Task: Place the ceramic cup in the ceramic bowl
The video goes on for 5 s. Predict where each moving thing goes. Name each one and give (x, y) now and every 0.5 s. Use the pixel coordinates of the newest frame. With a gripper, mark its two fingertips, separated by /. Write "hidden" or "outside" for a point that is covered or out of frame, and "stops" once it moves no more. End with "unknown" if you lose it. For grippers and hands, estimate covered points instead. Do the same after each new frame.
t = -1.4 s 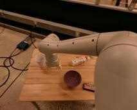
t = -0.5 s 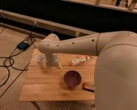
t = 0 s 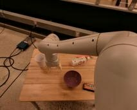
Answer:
white cup: (41, 61) (41, 61) (41, 61) (41, 61) (41, 61) (41, 61) (41, 61) (41, 61) (41, 61) (41, 62) (44, 63)
robot's right gripper: (48, 73)/(62, 71) (48, 73)/(62, 71) (48, 73)/(62, 71) (49, 71)/(62, 69) (47, 65)/(59, 63) (43, 61)/(54, 59) (39, 59)/(51, 57) (39, 59)/(50, 57) (41, 61)/(50, 59) (46, 62)/(47, 62) (49, 63)/(50, 62)

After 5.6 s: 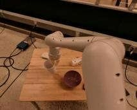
white cup: (50, 66) (54, 69) (61, 70) (67, 70) (70, 72) (71, 73) (72, 76) (72, 76) (74, 77) stops
robot's right gripper: (56, 67)/(57, 67) (61, 70)/(62, 70) (68, 70)/(69, 70) (74, 71)/(75, 72) (76, 75)/(77, 75) (76, 75)/(77, 75) (76, 77)/(79, 78) (72, 77)/(83, 79) (71, 77)/(84, 79) (70, 75)/(84, 77) (72, 73)/(86, 74)

